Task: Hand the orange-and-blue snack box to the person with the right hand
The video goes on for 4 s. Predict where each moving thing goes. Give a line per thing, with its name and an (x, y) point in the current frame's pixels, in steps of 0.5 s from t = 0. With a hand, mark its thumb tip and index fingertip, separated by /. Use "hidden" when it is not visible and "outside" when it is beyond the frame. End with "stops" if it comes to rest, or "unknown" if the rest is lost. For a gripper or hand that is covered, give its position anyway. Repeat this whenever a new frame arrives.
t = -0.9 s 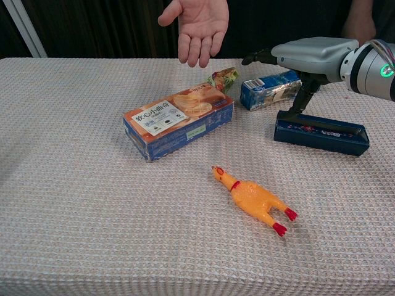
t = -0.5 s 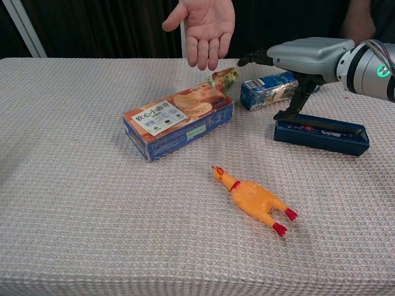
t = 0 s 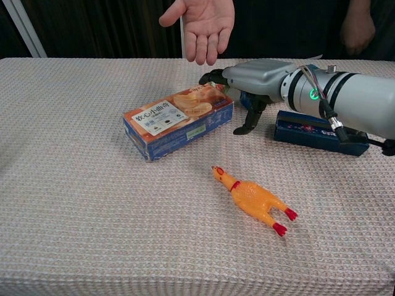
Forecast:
orange-and-blue snack box: (178, 121) (172, 120) (161, 118) (139, 119) (103, 53) (175, 4) (235, 6) (232, 7) (229, 6)
robot hand: (234, 133)/(199, 83) (200, 131)/(167, 91) (177, 129)/(145, 92) (159, 129)/(123, 88) (136, 64)/(96, 34) (195, 14)/(164, 0) (244, 19)/(222, 0) (269, 18)/(251, 0) outside
human hand on the left: (161, 23)/(190, 61) (161, 12)/(192, 50) (167, 8)/(199, 44) (184, 12)/(210, 44) (182, 21)/(210, 53) (172, 17)/(208, 50) (173, 14)/(218, 50) (171, 17)/(218, 50) (169, 17)/(217, 47)

